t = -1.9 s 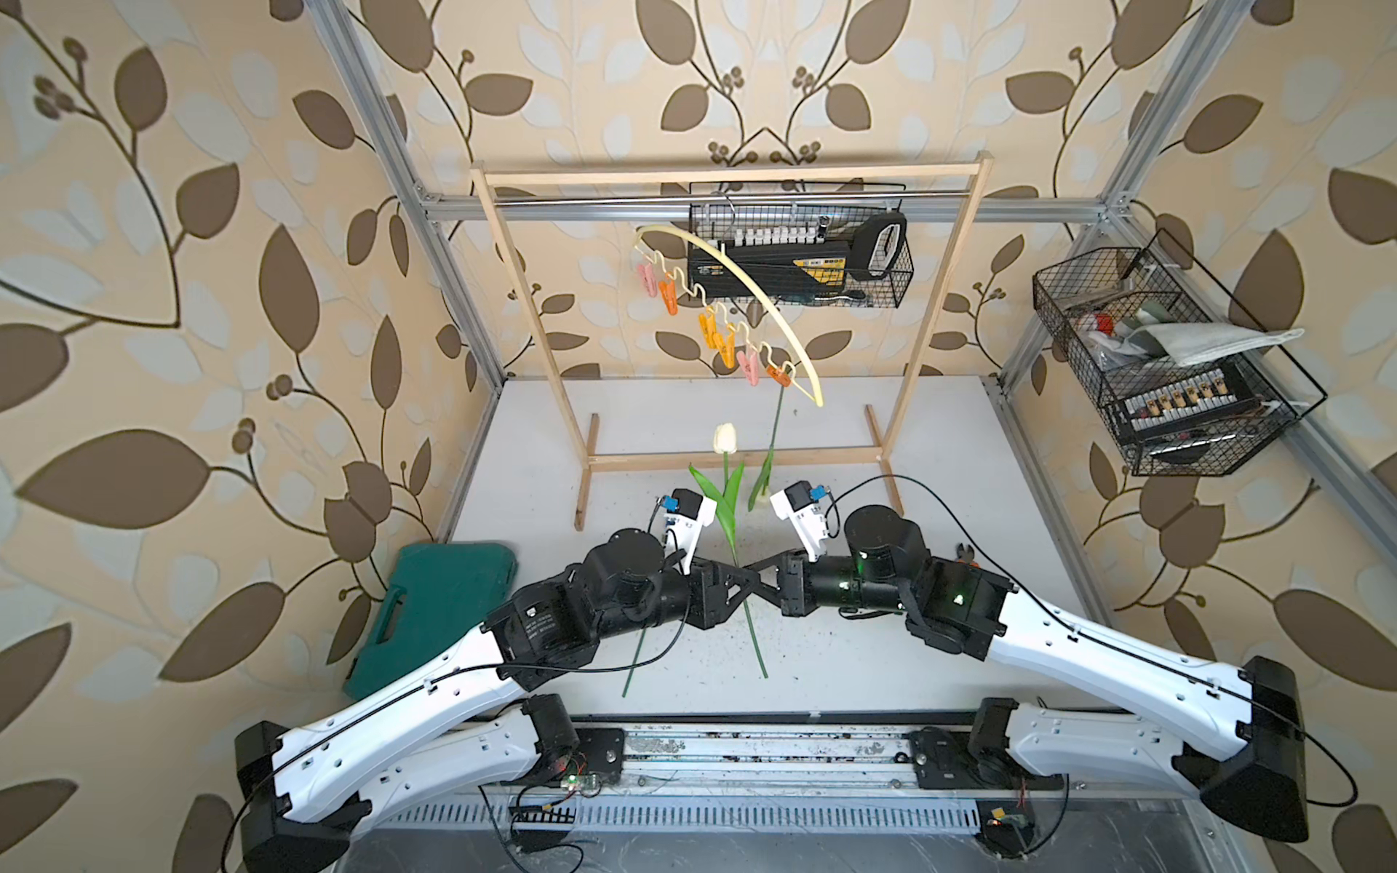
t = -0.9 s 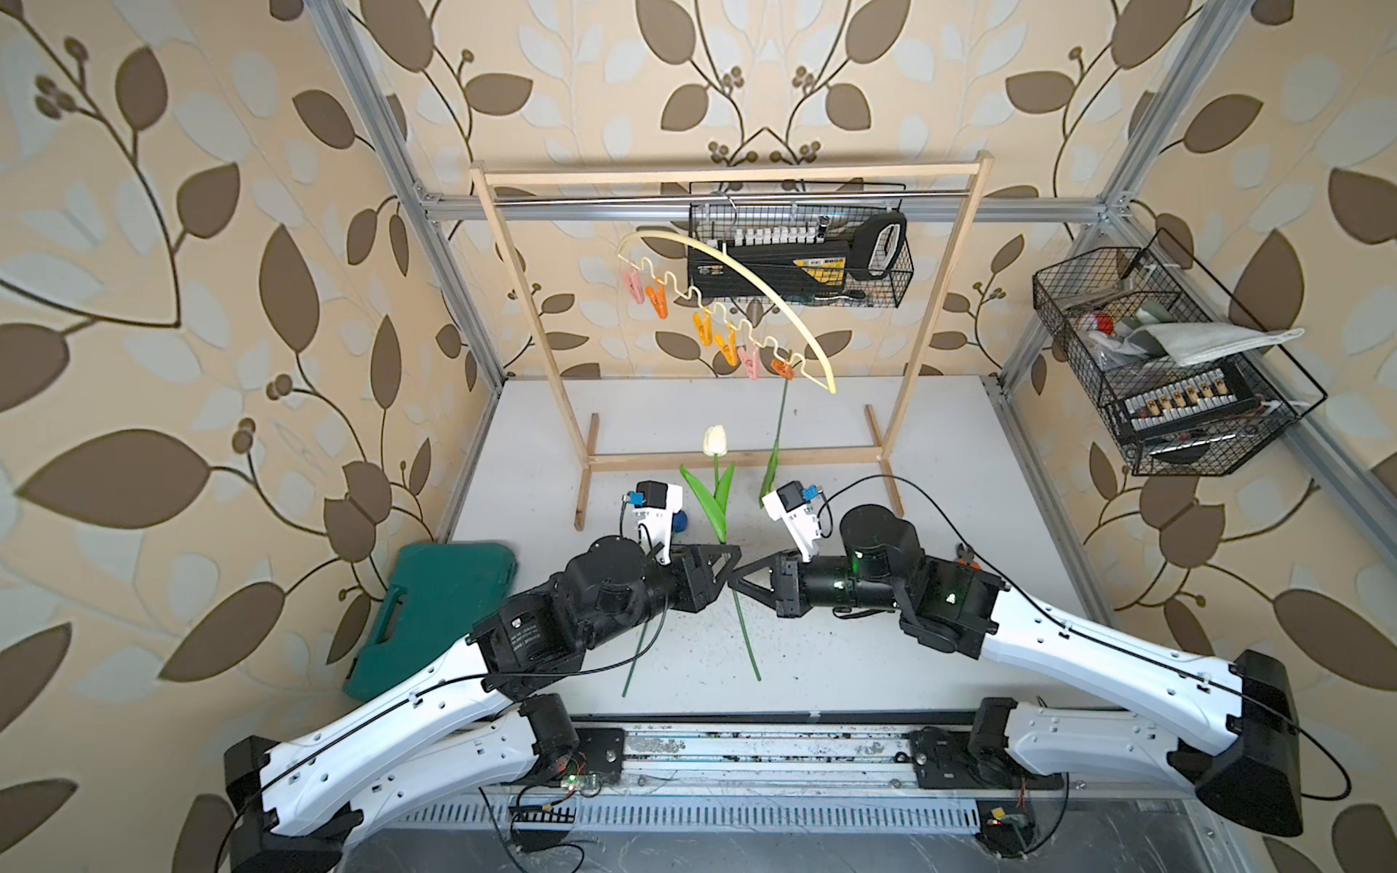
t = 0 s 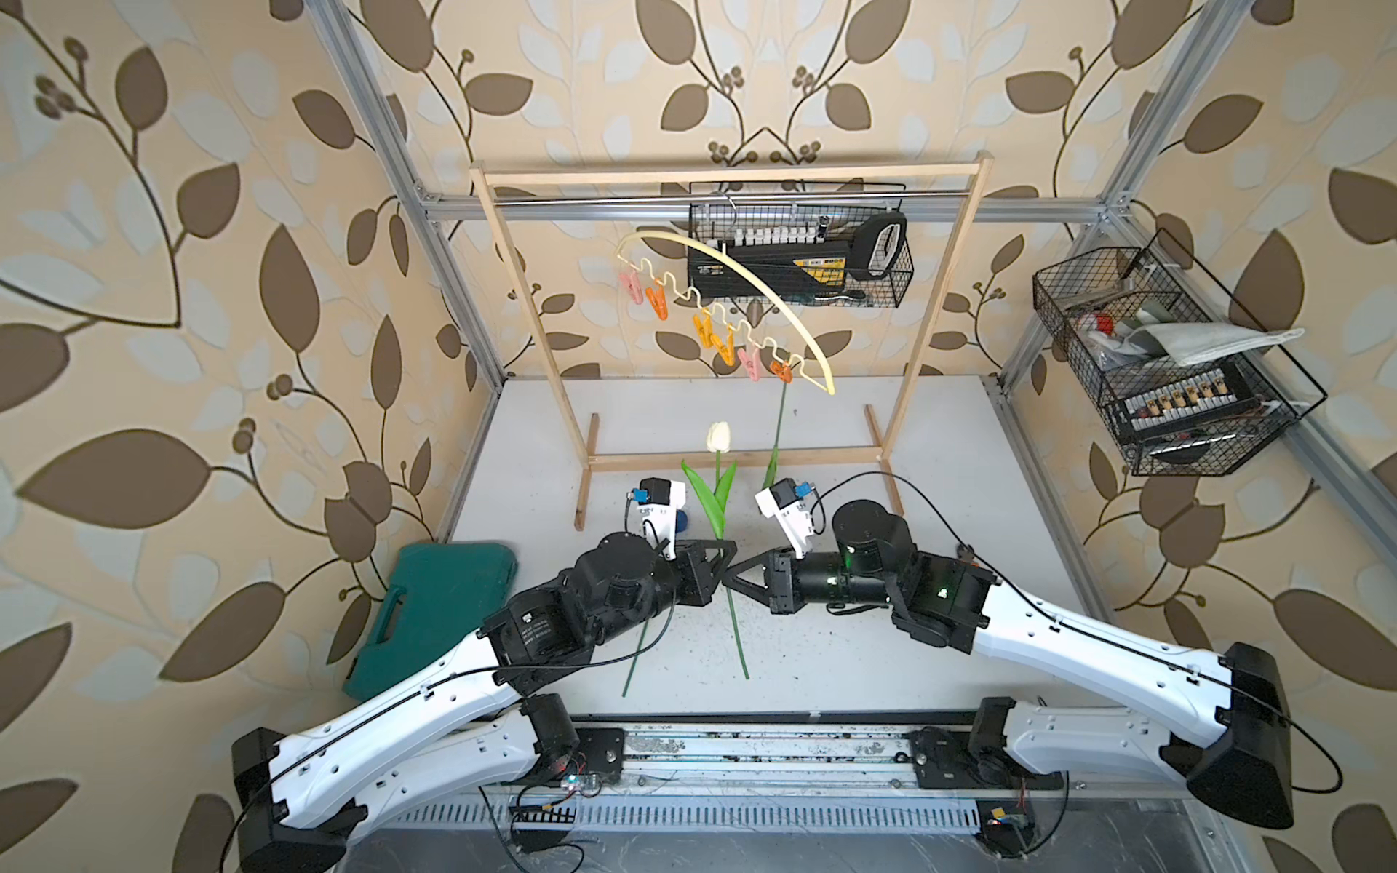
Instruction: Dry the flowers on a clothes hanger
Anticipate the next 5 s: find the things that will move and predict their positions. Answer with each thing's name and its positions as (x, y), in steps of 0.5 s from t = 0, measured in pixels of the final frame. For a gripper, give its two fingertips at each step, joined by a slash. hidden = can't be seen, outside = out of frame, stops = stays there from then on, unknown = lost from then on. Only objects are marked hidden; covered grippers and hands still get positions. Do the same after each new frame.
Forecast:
white tulip: (723, 535) (679, 511) (699, 526) (712, 535) (708, 534) (705, 533) (705, 517) (712, 533) (810, 502) (762, 539) (743, 522)
robot's left gripper: (729, 546)/(734, 546) (685, 518)/(688, 517) (712, 517)/(713, 514) (719, 525)/(720, 522) (717, 525)/(718, 523) (717, 528)/(717, 525) (714, 529)/(715, 523) (698, 545)/(714, 501) (662, 493)/(691, 477) (708, 421)/(738, 417) (735, 388)/(760, 387)
robot's right gripper: (723, 579)/(725, 578) (751, 605)/(765, 592) (725, 641)/(740, 600) (710, 602)/(729, 560) (699, 578)/(712, 551) (694, 562)/(704, 542) (693, 549)/(698, 540) (718, 523)/(720, 519) (817, 480)/(820, 479) (773, 499)/(774, 499) (758, 481)/(759, 482)

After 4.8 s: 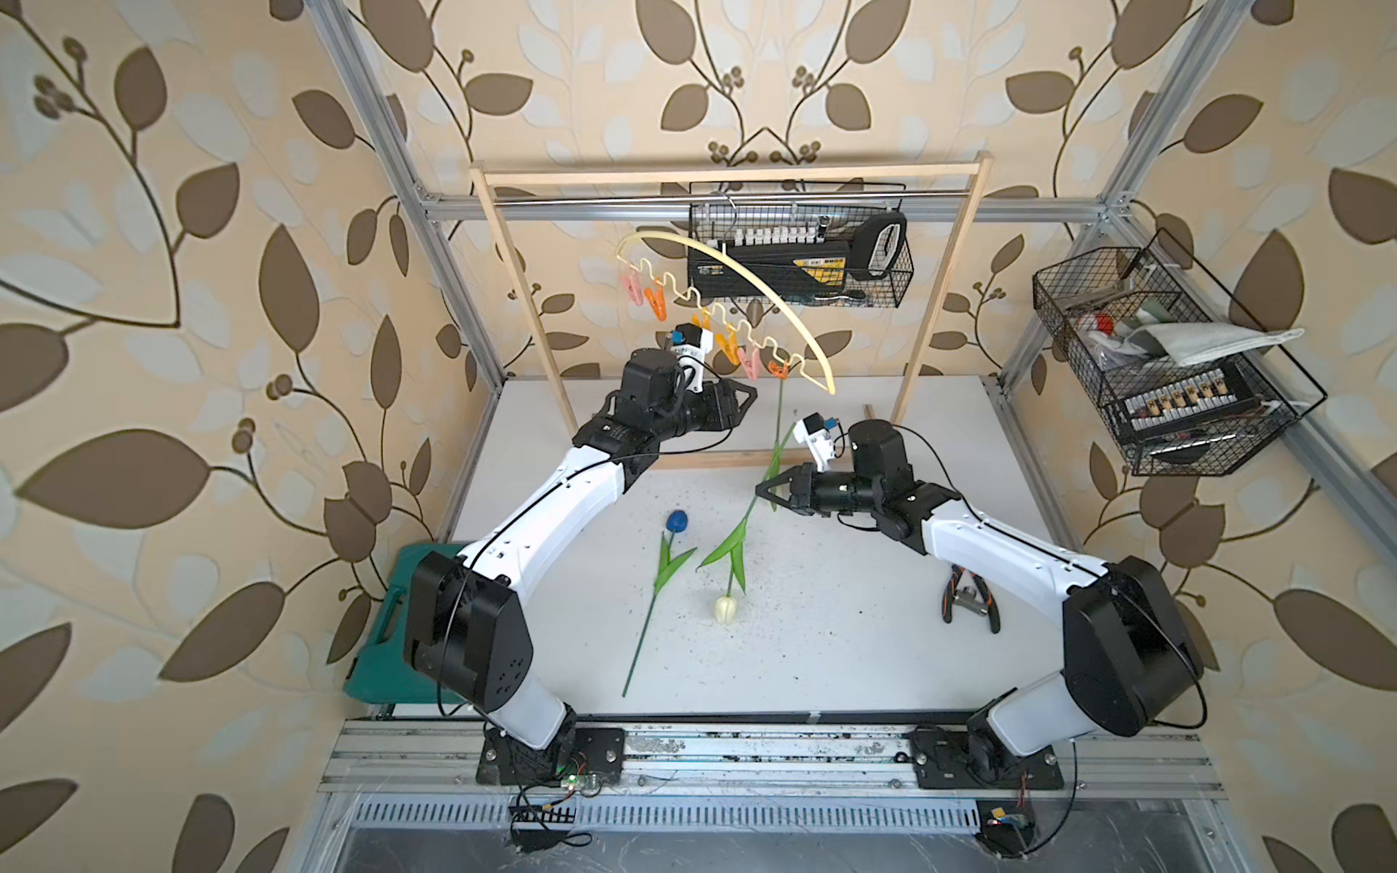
white tulip: (744, 528) (739, 511) (738, 506) (738, 506) (738, 506) (738, 506) (731, 499) (724, 490) (717, 476) (711, 464) (709, 461)
robot's left gripper: (730, 394)/(756, 392) (736, 371)/(763, 371) (738, 360)/(765, 359) (745, 347)/(770, 346) (745, 349)/(768, 348) (749, 349)/(765, 348) (753, 353)/(766, 352) (747, 351)/(760, 350) (745, 366)/(757, 366) stops
robot's right gripper: (758, 489)/(759, 490) (756, 475)/(757, 476) (755, 470)/(756, 471) (755, 470)/(756, 471) (754, 471)/(756, 471) (754, 470)/(755, 471) (743, 467)/(744, 467) (733, 460)/(734, 460) (727, 446)/(728, 447) (727, 424)/(728, 425) (726, 422)/(727, 423)

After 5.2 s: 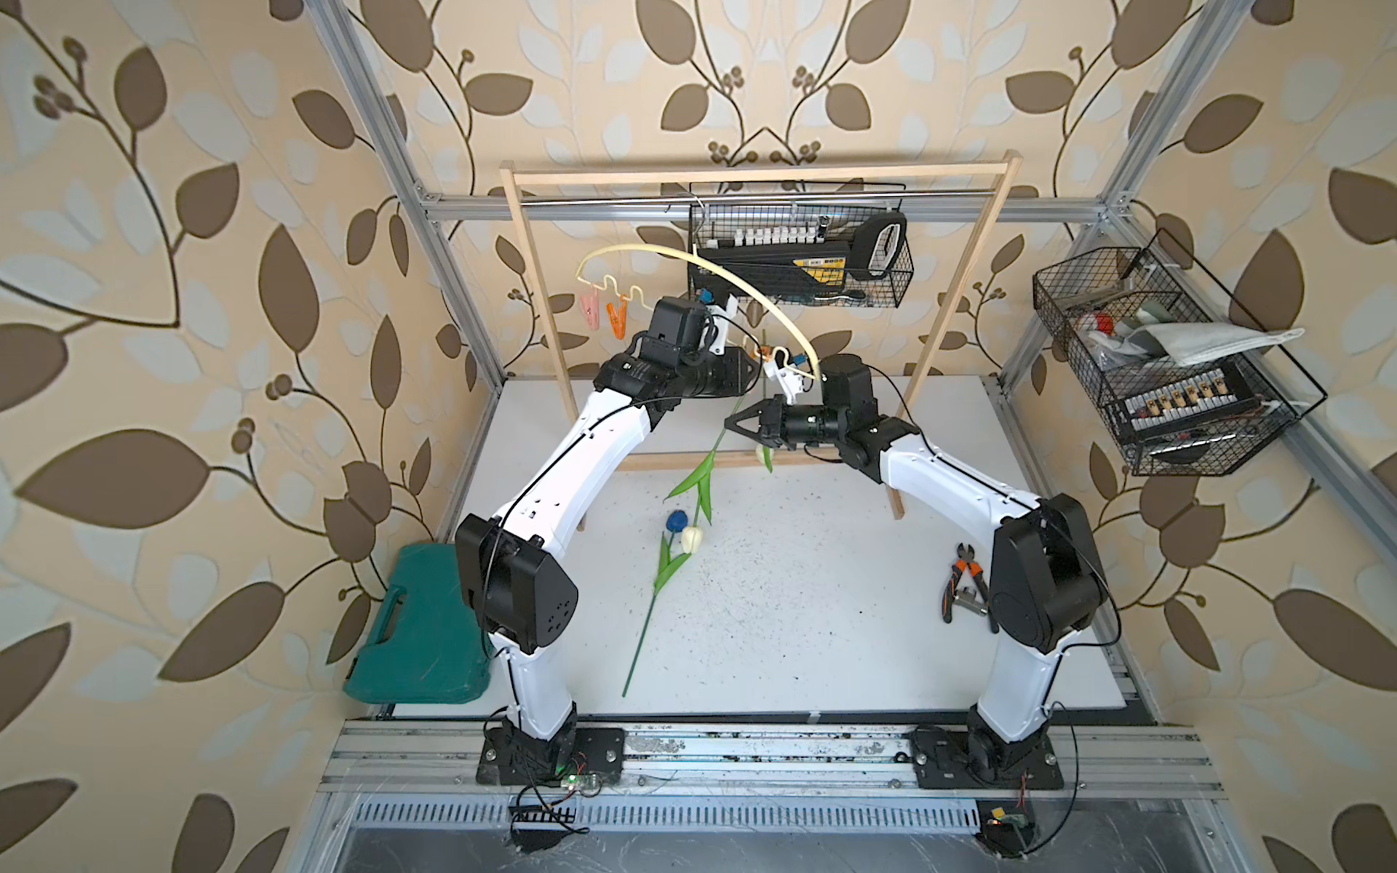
white tulip: (709, 461) (714, 467) (714, 465) (714, 465) (715, 463) (730, 436) (730, 432) (729, 432) (728, 430) (739, 428) (723, 433)
robot's right gripper: (726, 422)/(728, 423) (728, 428)/(730, 429) (732, 424)/(733, 425) (731, 421)/(732, 422) (730, 419)/(733, 422) (751, 419)/(766, 433) (780, 407)/(801, 413) (767, 382)/(784, 387) (758, 357)/(767, 359) (769, 353)/(774, 353) (784, 360)/(789, 360)

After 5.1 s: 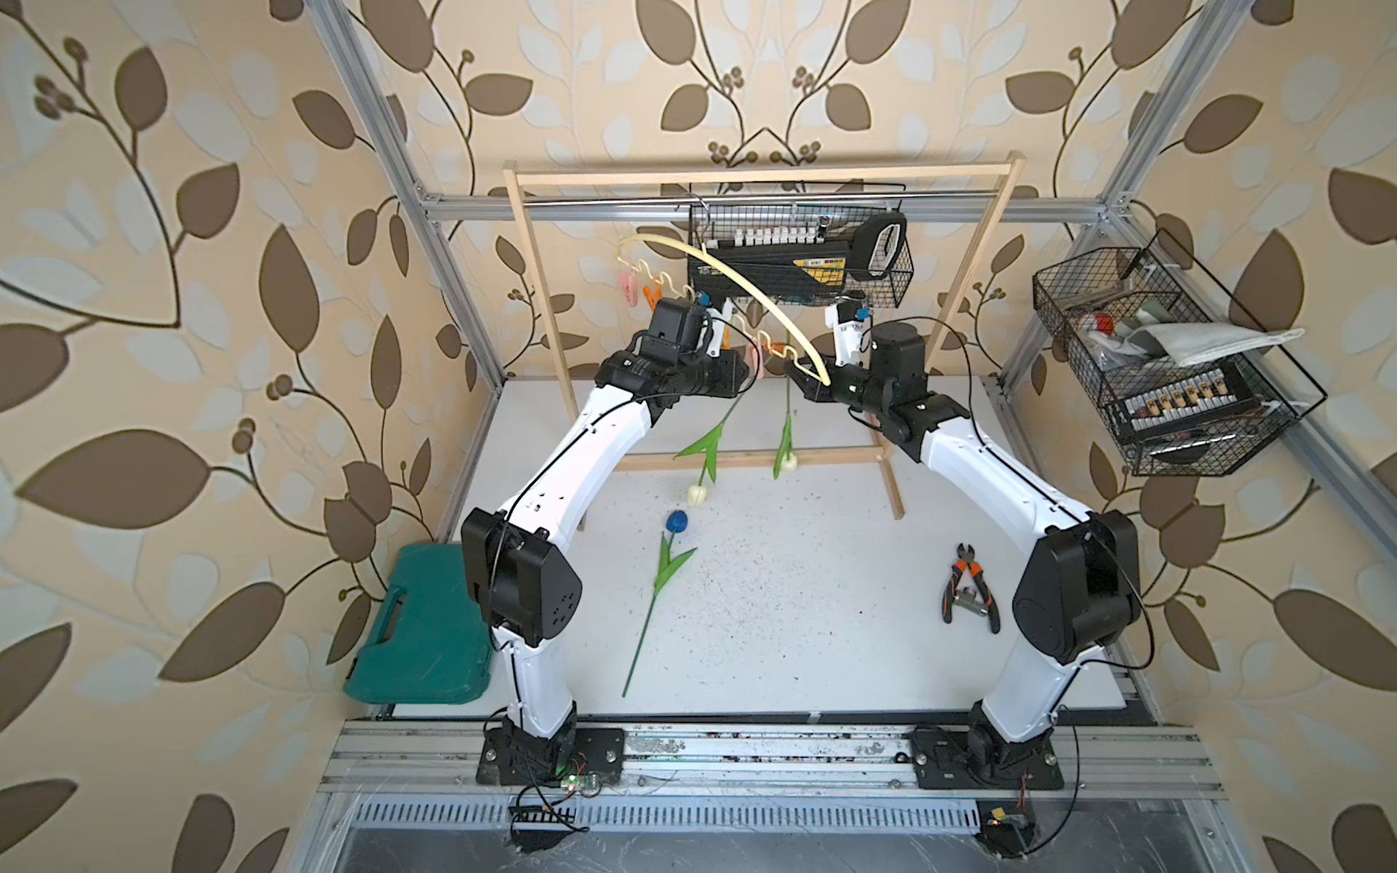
white tulip: (714, 434) (727, 430) (742, 447) (722, 444) (718, 441) (715, 444) (714, 445) (720, 444) (735, 441) (747, 439) (747, 437)
white tulip: (786, 434) (749, 430) (768, 445) (746, 447) (747, 449) (744, 448) (742, 453) (744, 458) (752, 456) stops
robot's left gripper: (732, 370)/(748, 371) (730, 371)/(748, 373) (728, 384)/(755, 388) (729, 386)/(753, 389) (730, 387)/(753, 390) (727, 388)/(749, 390) (721, 388)/(744, 390) (717, 393)/(741, 395) (715, 394)/(739, 395) (717, 404)/(745, 405) (736, 396)/(760, 398)
robot's right gripper: (786, 364)/(792, 364) (795, 351)/(805, 352) (784, 379)/(797, 382) (768, 387)/(778, 389) (760, 396)/(767, 397) (752, 406)/(759, 406) (744, 397)/(749, 396) (746, 400)/(749, 399) (760, 388)/(763, 387) (769, 384)/(773, 384) (770, 387)/(774, 386)

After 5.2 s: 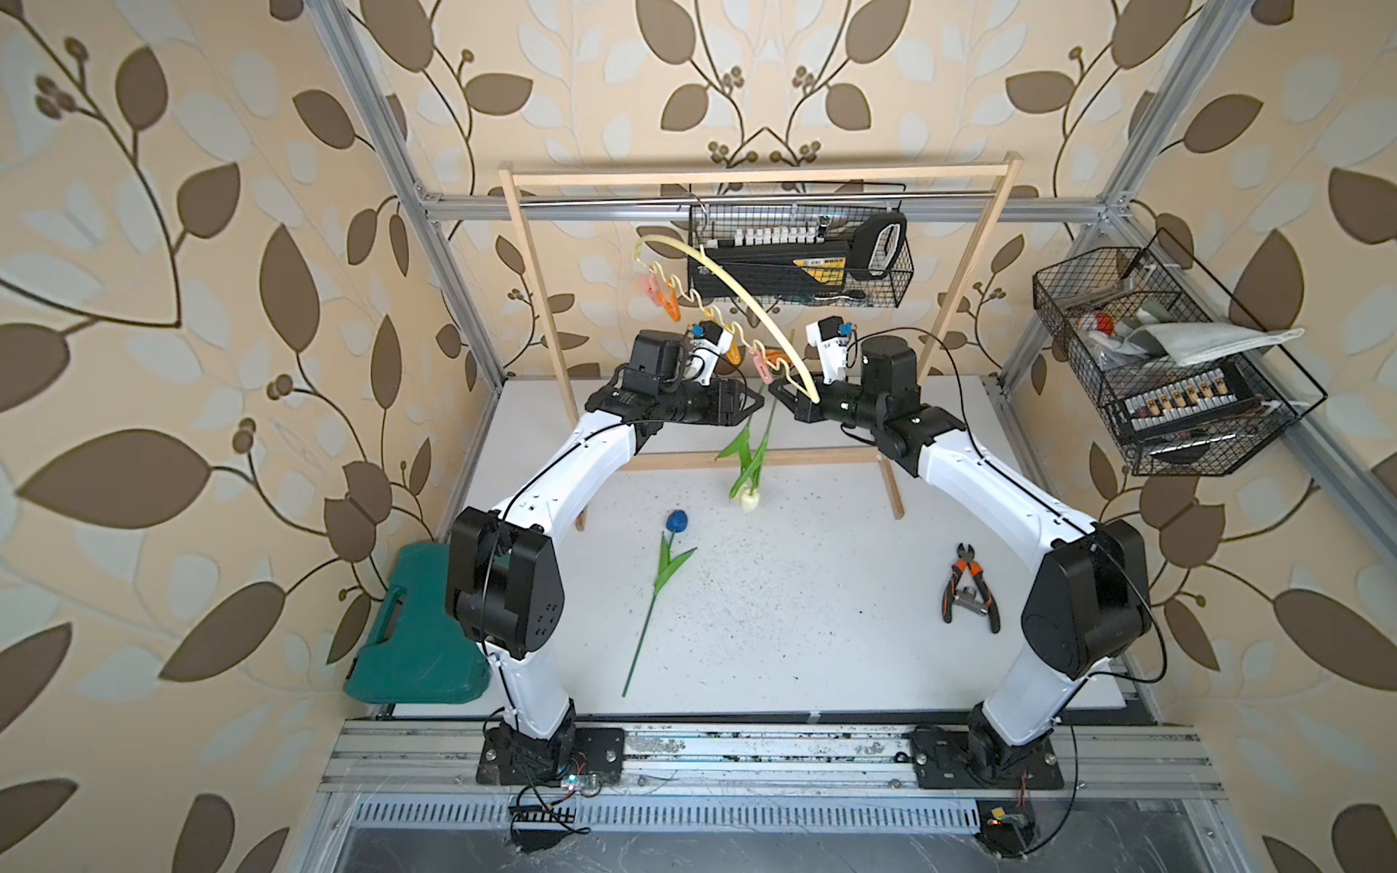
white tulip: (744, 436) (744, 438) (745, 439) (747, 440) (742, 438) (717, 427) (722, 434) (717, 434) (712, 434) (723, 430) (718, 440)
white tulip: (760, 452) (761, 453) (765, 455) (774, 451) (777, 442) (763, 436) (739, 458) (733, 457) (727, 456) (744, 443) (737, 459)
yellow clothes hanger with pegs: (729, 314) (727, 313) (725, 312) (725, 310) (722, 308) (717, 309) (712, 307) stops
robot's left gripper: (741, 399)/(763, 401) (748, 398)/(764, 399) (753, 398)/(760, 399) (752, 399)/(759, 399) (750, 399)/(757, 400) (750, 399)/(757, 400) (741, 399)/(758, 399) (701, 406)/(738, 402) (628, 418)/(670, 402) (623, 430)/(663, 414) (594, 488)/(632, 465)
robot's right gripper: (770, 386)/(774, 385) (769, 386)/(773, 385) (772, 382)/(776, 381) (777, 375)/(781, 374) (779, 363)/(783, 362) (783, 376)/(789, 376) (788, 391)/(801, 391) (787, 455)/(800, 455) (772, 395)/(787, 397) (781, 392)/(798, 395) (795, 524)/(817, 515)

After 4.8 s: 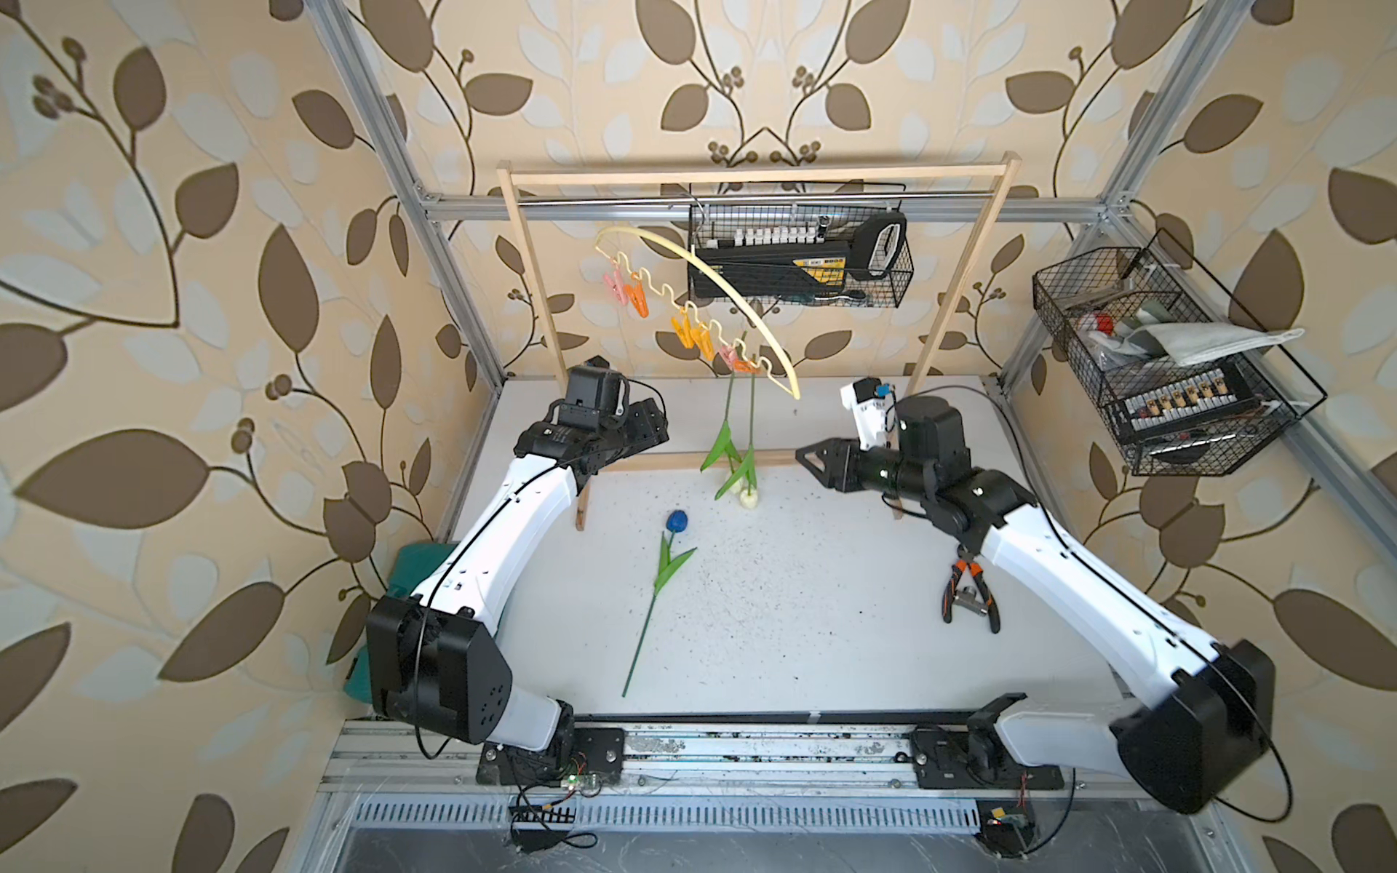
white tulip: (725, 434) (707, 450) (701, 439) (696, 440) (695, 442) (703, 445) (703, 446) (705, 446) (709, 443) stops
white tulip: (749, 452) (720, 469) (712, 461) (700, 462) (693, 463) (706, 465) (712, 464) (717, 461) (726, 456) (734, 451) (739, 447)
blue tulip: (659, 583) (659, 583) (659, 583) (659, 583) (655, 582) (640, 575) (640, 572) (656, 570) (676, 550) (695, 530) (695, 520)
robot's left gripper: (626, 436)/(663, 421) (549, 532)/(581, 493) (519, 553)/(539, 506) (502, 551)/(522, 504) (506, 548)/(524, 502) (504, 548)/(522, 502) (502, 548)/(519, 502) (503, 546)/(521, 500) (526, 521)/(538, 483) (575, 487)/(589, 465) (632, 475)/(649, 466)
robot's right gripper: (797, 454)/(817, 453) (763, 663)/(781, 626) (664, 664)/(673, 624) (644, 609)/(652, 574) (650, 635)/(653, 597) (623, 602)/(628, 572) (619, 580)/(624, 567) (669, 575)/(675, 566) (692, 563)/(696, 559) (700, 531)/(702, 529) (688, 509)/(691, 507)

